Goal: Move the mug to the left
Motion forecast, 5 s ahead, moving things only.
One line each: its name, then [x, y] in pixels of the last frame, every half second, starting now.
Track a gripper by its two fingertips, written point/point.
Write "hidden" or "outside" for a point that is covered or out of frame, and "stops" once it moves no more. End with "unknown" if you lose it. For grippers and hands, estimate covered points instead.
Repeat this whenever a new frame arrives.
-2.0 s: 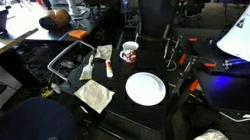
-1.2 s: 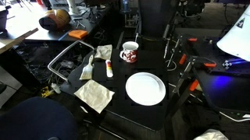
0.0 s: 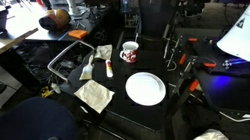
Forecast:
gripper: outside/[152, 4] [148, 19]/[150, 28] [148, 22]/[150, 31] [145, 23]/[147, 33] [138, 32]/[140, 42] [135, 41]/[137, 51] [135, 46]/[136, 55] [133, 49]/[134, 58] [132, 52]/[132, 59] [131, 55]/[131, 57] [131, 57]/[131, 58]

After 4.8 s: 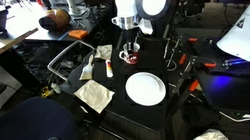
red and white patterned mug: [130, 53] [128, 57] [121, 60] [120, 61] [118, 61] [118, 61] [119, 62] [118, 64] [115, 67] stops
gripper: [131, 56]/[131, 57] [130, 60]/[130, 61] [122, 64]/[123, 65] [116, 66]/[116, 67] [115, 67]/[115, 68] [119, 65]/[120, 66] [122, 65]/[122, 66] [120, 68]/[120, 69] [116, 71]/[116, 72] [115, 71]/[116, 74] [113, 65]/[115, 75]

